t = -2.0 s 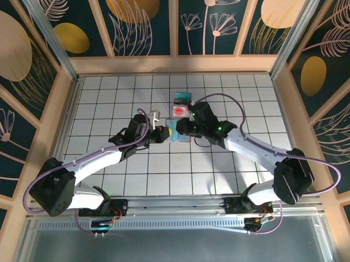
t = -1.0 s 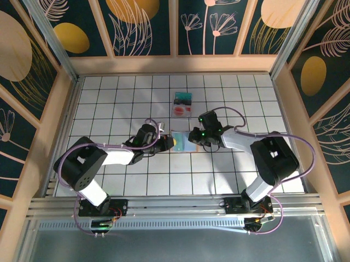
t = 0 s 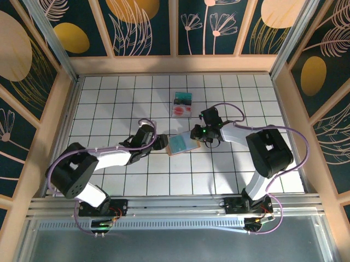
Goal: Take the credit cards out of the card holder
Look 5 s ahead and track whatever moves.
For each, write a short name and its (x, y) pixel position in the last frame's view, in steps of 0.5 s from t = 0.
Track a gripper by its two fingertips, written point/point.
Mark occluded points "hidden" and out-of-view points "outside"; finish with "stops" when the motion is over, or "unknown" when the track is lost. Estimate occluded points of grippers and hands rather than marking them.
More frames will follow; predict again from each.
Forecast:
robot's left gripper: (157, 140)/(166, 138) (162, 139)/(171, 139) (164, 143)/(171, 143) stops
robot's right gripper: (192, 136)/(194, 137) (189, 128)/(192, 129) (180, 136)/(183, 137) (180, 141)/(183, 142) (182, 144)/(185, 145) (182, 143)/(185, 144) (182, 143)/(184, 144) (181, 139)/(183, 140) (182, 140)/(184, 141) (183, 141)/(186, 143) (183, 141)/(186, 143)

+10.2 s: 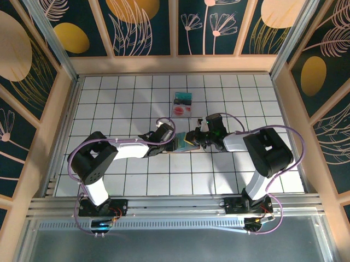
teal credit card 1: (181, 140) (186, 140) (191, 132) (189, 121) (185, 116) (184, 114) (184, 105) (183, 93) (184, 91) (184, 94) (183, 96)
robot's left gripper: (164, 142)/(174, 142) (164, 141)/(174, 142) (161, 137)/(174, 138) (167, 118)/(177, 117) (177, 116)/(184, 116) (180, 115)/(182, 115) (177, 102)/(177, 102) (176, 90)/(176, 90) (181, 90)/(181, 90) (180, 94)/(180, 94) (179, 96)/(179, 96)
robot's right gripper: (184, 139)/(184, 139) (190, 139)/(190, 139) (196, 132)/(196, 132) (195, 121)/(195, 121) (190, 114)/(190, 114) (189, 115)/(189, 115) (193, 113)/(198, 115) (206, 109)/(220, 114) (214, 107)/(231, 114) (219, 105)/(236, 113) (221, 105)/(238, 113)

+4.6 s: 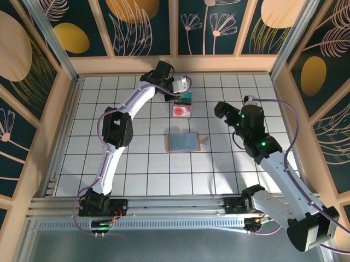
pink card holder with clear sleeves: (184, 142) (184, 142) (184, 142) (184, 142) (184, 142) (184, 142) (184, 142) (184, 142) (184, 142) (184, 142) (177, 146)
teal credit card 2: (177, 142) (177, 142) (177, 142) (177, 142) (177, 142) (177, 142) (177, 142) (177, 142) (177, 142) (177, 142) (170, 147)
robot's left gripper: (180, 94)/(180, 94) (179, 96)/(179, 96) (178, 99)/(178, 99) (176, 99)/(176, 103) (175, 96)/(176, 99) (172, 79)/(175, 86) (143, 83)/(161, 96) (122, 117)/(140, 115) (122, 127)/(139, 121) stops
robot's right gripper: (220, 105)/(237, 113) (221, 105)/(238, 114) (222, 105)/(239, 113) (222, 105)/(239, 113) (222, 105)/(238, 114) (219, 109)/(235, 118) (199, 124)/(213, 128) (180, 139)/(190, 139) (172, 142)/(184, 140) (172, 145)/(183, 142) (169, 148)/(176, 146)

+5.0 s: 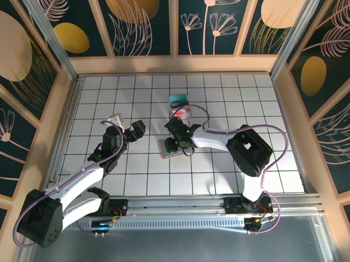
pink card holder with clear sleeves: (177, 146) (178, 146) (180, 145) (181, 145) stops
teal credit card 2: (170, 147) (172, 147) (174, 146) (175, 146) stops
robot's left gripper: (124, 127)/(140, 121) (123, 126)/(139, 120) (122, 125)/(138, 119) (135, 123)/(153, 121) (148, 138)/(167, 140) (148, 143)/(167, 145) stops
robot's right gripper: (169, 148)/(176, 146) (174, 146)/(184, 143) (179, 142)/(188, 139) (191, 136)/(198, 135) (195, 139)/(200, 139) (188, 132)/(192, 132) (179, 139)/(183, 139) (179, 143)/(183, 143) stops

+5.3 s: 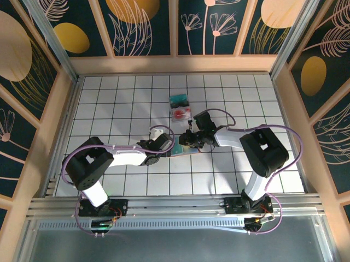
teal credit card 2: (177, 145) (177, 145) (177, 145) (177, 145) (177, 145) (177, 145) (177, 145) (178, 145) (181, 143) (184, 141) (188, 135)
robot's right gripper: (179, 143)/(182, 144) (179, 143)/(182, 144) (180, 144)/(183, 145) (179, 144)/(182, 145) (179, 144)/(182, 145) (178, 144)/(180, 145) (178, 145)/(179, 145) (181, 144)/(181, 144) (182, 144)/(183, 145) (188, 142)/(188, 142) (191, 136)/(191, 136)

